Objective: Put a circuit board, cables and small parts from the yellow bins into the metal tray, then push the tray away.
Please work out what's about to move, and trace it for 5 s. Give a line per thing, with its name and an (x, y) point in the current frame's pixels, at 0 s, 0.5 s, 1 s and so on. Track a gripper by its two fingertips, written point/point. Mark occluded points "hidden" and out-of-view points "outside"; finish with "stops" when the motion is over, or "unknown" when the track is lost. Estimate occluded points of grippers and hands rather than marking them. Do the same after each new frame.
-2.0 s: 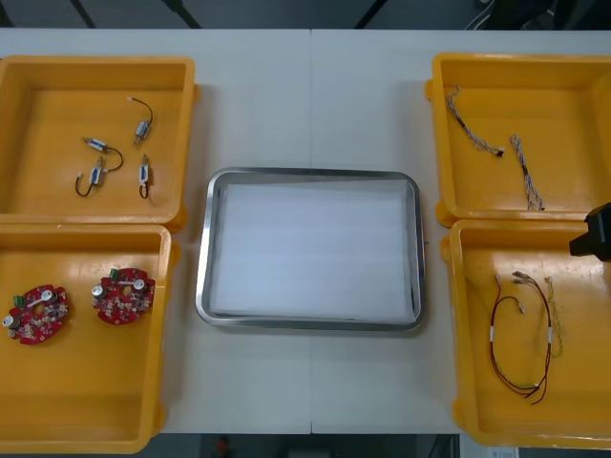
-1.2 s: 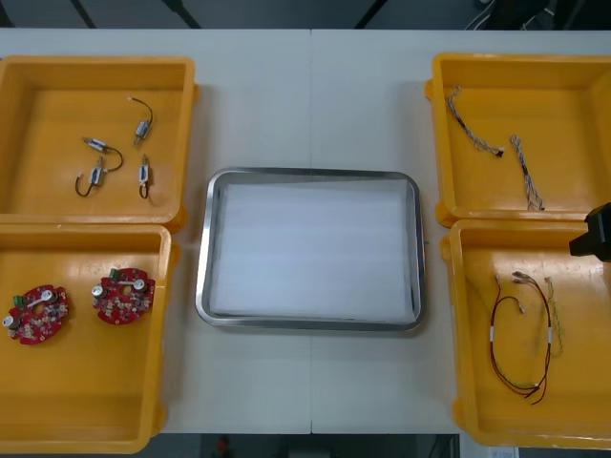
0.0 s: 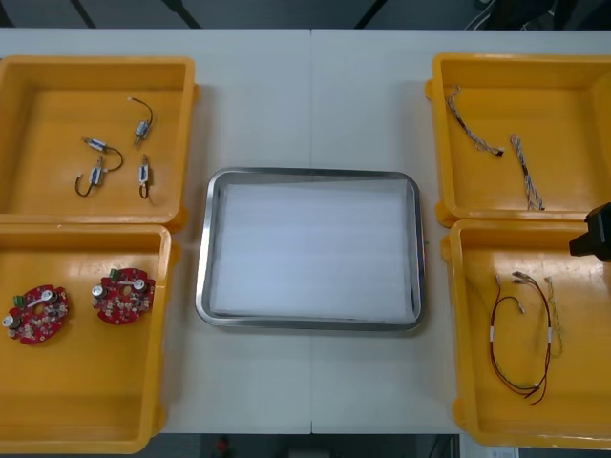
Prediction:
red, black and yellow cable: (546, 333) (546, 333) (546, 333) (546, 333) (546, 333) (546, 333) (546, 333) (547, 333) (548, 333) (555, 325) (573, 300)
left gripper: outside outside outside outside outside outside outside outside outside (23, 292)/(55, 279) (34, 300)/(62, 288)
right gripper: (572, 252)/(605, 260) (572, 252)/(605, 260) (571, 255)/(604, 263) (565, 285)/(597, 291) (551, 327)/(582, 334) (530, 333)/(558, 339) (531, 337)/(556, 341) (537, 336)/(556, 339) (542, 335)/(556, 336) (553, 326)/(563, 326) (574, 300)/(584, 298)

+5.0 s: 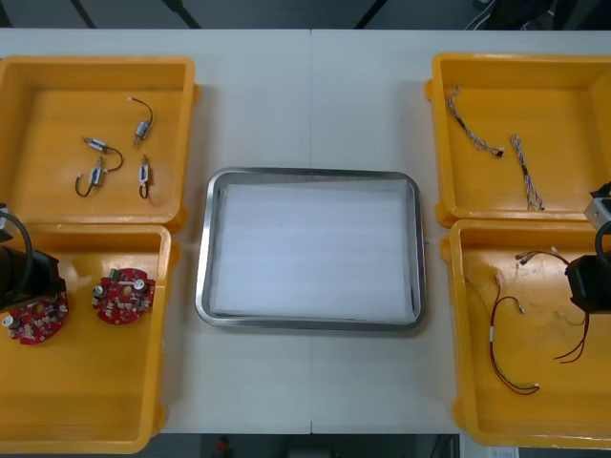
red circuit board: (36, 315) (36, 315) (36, 315) (35, 314) (19, 305) (5, 262) hidden (65, 221) (108, 229) (179, 245) (227, 258)
red, black and yellow cable: (574, 299) (550, 272) (558, 251) (546, 237) stops
left gripper: (34, 301)/(63, 288) (40, 306)/(70, 293) (43, 304)/(63, 291) (43, 304)/(64, 289) (28, 290)/(48, 276) outside outside (69, 206)/(88, 189) (111, 216)/(129, 199) (179, 235)/(196, 219) (225, 250)/(240, 235)
right gripper: (576, 299)/(585, 296) (556, 268)/(563, 264) (559, 248)/(567, 243) (550, 233)/(558, 228) stops

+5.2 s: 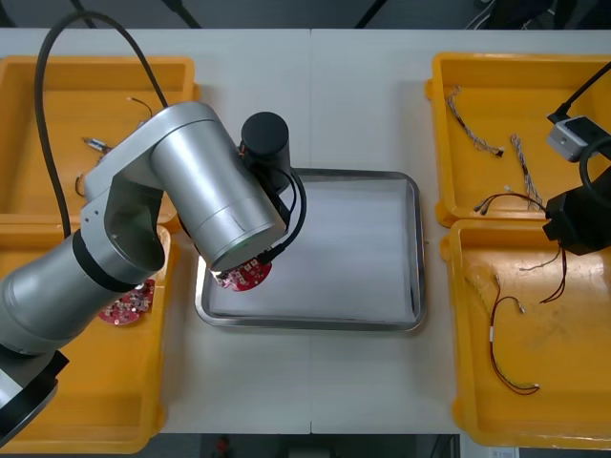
red circuit board: (241, 262) (249, 268) (253, 270) stops
red, black and yellow cable: (544, 234) (544, 234) (544, 234) (544, 234) (543, 235) (502, 247) (460, 267) (401, 269) (353, 269) (336, 275) (334, 276)
left gripper: (239, 255)/(253, 239) (246, 260)/(261, 245) (247, 260)/(265, 244) (243, 257)/(267, 238) (239, 254)/(269, 232) (157, 193)/(194, 162) (56, 147)/(95, 117) (37, 121)/(61, 86) (33, 111)/(52, 77) (42, 119)/(68, 92) (73, 129)/(95, 103)
right gripper: (548, 230)/(556, 225) (548, 230)/(556, 225) (548, 230)/(555, 225) (547, 231)/(555, 226) (547, 231)/(555, 226) (505, 241)/(512, 235) (460, 262)/(466, 254) (399, 263)/(403, 255) (352, 264)/(353, 256) (335, 272)/(336, 263) (334, 278)/(335, 262)

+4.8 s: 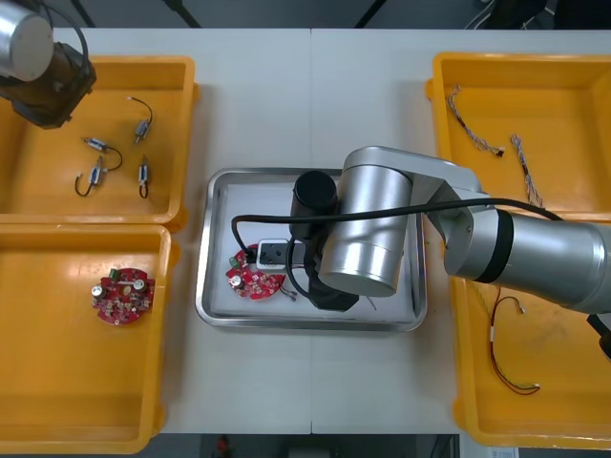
red, black and yellow cable: (329, 281) (340, 270) stops
small silver solenoid with black wire: (102, 149) (102, 149) (102, 149) (102, 149) (102, 150) (100, 153) (99, 154) (89, 146) (66, 134) (52, 124) (45, 111)
left gripper: (67, 121)/(90, 94) (77, 138)/(99, 114) (75, 145)/(97, 123) (83, 150)/(105, 127) (90, 159)/(109, 138) (92, 155)/(103, 144) (93, 155)/(101, 145) (82, 147)/(92, 138) (59, 133)/(72, 125) (46, 124)/(64, 117) (37, 110)/(59, 103)
right gripper: (330, 278)/(331, 269) (343, 273)/(345, 250) (377, 245)/(379, 218) (430, 205)/(436, 183) (494, 183)/(538, 188) (530, 174)/(573, 181) (555, 150)/(596, 153) (538, 157)/(575, 158) (516, 174)/(545, 171) (511, 179)/(538, 174) (522, 176)/(532, 173)

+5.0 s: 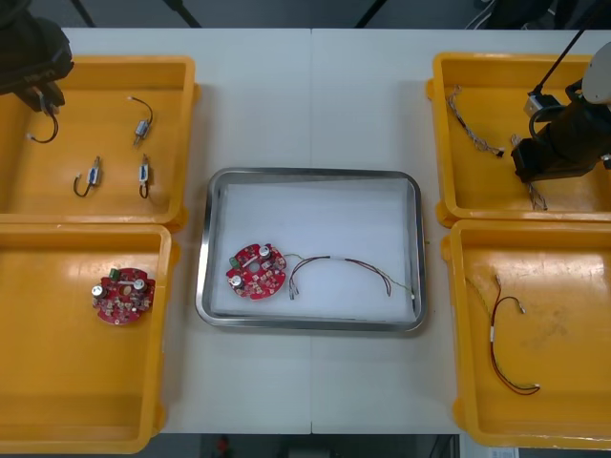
small silver solenoid with black wire: (45, 111) (132, 118) (189, 156) (234, 193) (250, 208) (251, 215) stops
white and black twisted cable: (528, 175) (528, 175) (540, 157) (557, 128) (558, 112) (555, 121) (551, 123) (530, 125) (499, 127) (453, 145) (387, 186)
left gripper: (37, 110)/(59, 103) (122, 115)/(139, 105) (179, 154)/(191, 144) (226, 191)/(236, 182) (242, 206)/(252, 197) (241, 213)/(255, 202) (241, 213)/(261, 195) (190, 182)/(219, 162) (106, 132)/(144, 111) (43, 101)/(84, 84) (11, 99)/(47, 93)
right gripper: (522, 176)/(532, 173) (522, 176)/(532, 173) (537, 159)/(545, 154) (553, 131)/(560, 124) (553, 115)/(561, 109) (551, 125)/(559, 118) (547, 127)/(554, 120) (527, 129)/(534, 122) (497, 132)/(503, 125) (452, 150)/(458, 142) (386, 190)/(389, 182)

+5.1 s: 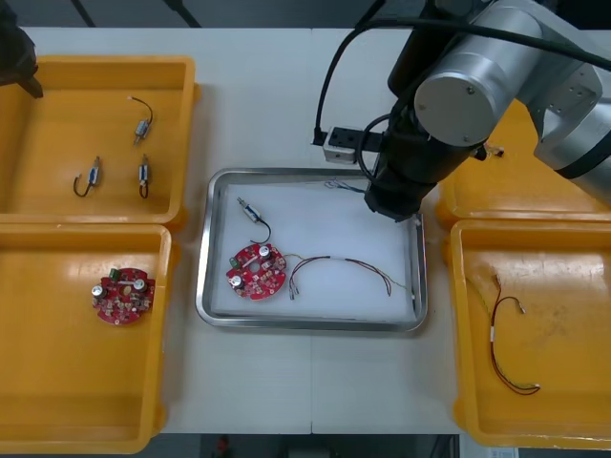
small silver solenoid with black wire: (91, 178) (91, 178) (91, 178) (91, 178) (91, 178) (91, 178) (90, 178) (89, 175) (72, 156) (73, 137) (82, 129)
white and black twisted cable: (373, 194) (345, 216) stops
left gripper: (5, 99)/(40, 95) (4, 102)/(45, 97) (20, 132)/(58, 127) (57, 150)/(93, 148) (76, 170)/(107, 169) (81, 177)/(109, 177) (88, 176)/(101, 177) (86, 173)/(98, 174) (68, 157)/(81, 158) (68, 140)/(84, 138) (77, 131)/(94, 127)
right gripper: (372, 198)/(375, 190) (344, 220)/(346, 212) (342, 224)/(344, 216) (342, 229)/(347, 205) (366, 204)/(368, 177) (416, 163)/(426, 138) (459, 158)/(485, 147) (500, 175)/(536, 174) (545, 199)/(587, 205) (570, 222)/(608, 229) (580, 233)/(609, 241)

